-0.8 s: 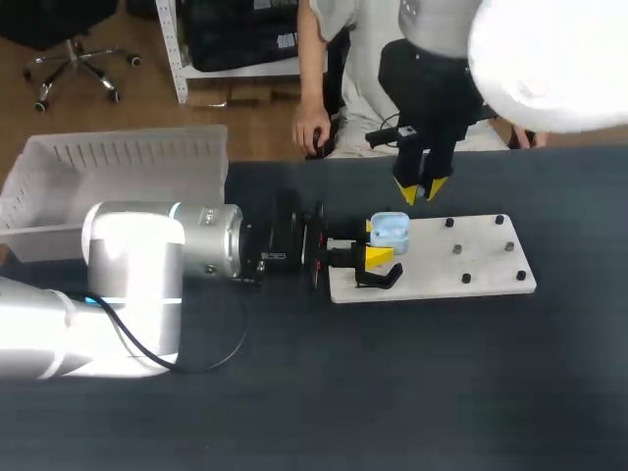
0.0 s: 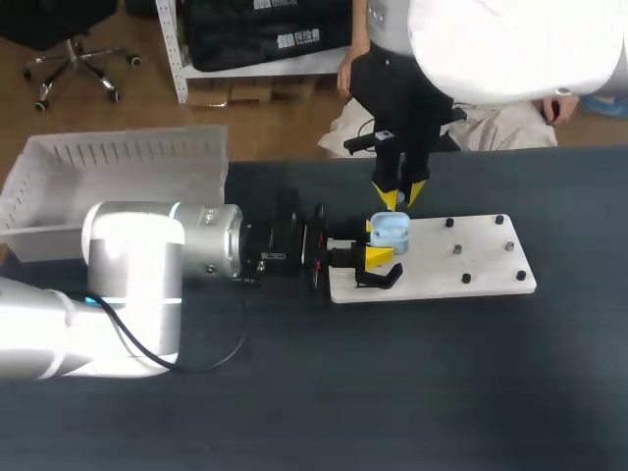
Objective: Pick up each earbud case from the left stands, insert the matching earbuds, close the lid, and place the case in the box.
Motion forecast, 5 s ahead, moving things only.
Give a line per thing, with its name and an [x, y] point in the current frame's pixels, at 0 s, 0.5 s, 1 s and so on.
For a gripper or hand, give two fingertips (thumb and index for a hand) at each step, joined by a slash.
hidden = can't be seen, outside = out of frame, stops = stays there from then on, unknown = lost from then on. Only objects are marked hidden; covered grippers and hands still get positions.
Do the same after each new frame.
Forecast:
light blue earbud: [399, 198] [387, 213] [384, 222] [384, 226] [384, 228] stops
hand on the left: [355, 92]/[346, 98] [348, 83]/[341, 89] outside outside outside [339, 112]/[328, 122] [341, 105]/[327, 115] [342, 100]/[327, 110] [345, 99]/[327, 109] [349, 98]/[328, 110] [350, 98]/[328, 110]
robot's right gripper: [394, 205]/[405, 201] [380, 219]/[391, 215] [377, 224]/[387, 220] [379, 229]/[390, 224] [379, 230]/[389, 226] [380, 231]/[391, 227] [380, 231]/[390, 227] [380, 235]/[390, 231] [366, 235]/[400, 220] [384, 190]/[450, 180] [406, 199]/[469, 196]

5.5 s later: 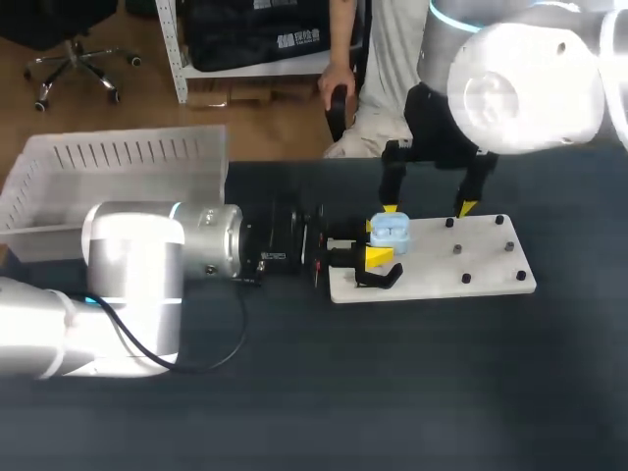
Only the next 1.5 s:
light blue earbud case: [390, 234] [389, 238] [302, 203] [167, 157]
robot's left gripper: [392, 236]/[392, 249] [392, 236]/[392, 249] [302, 199]/[304, 212] [162, 158]/[168, 167]
robot's right gripper: [397, 218]/[458, 215] [417, 203]/[483, 201] [455, 208]/[526, 207] [456, 209]/[527, 208]

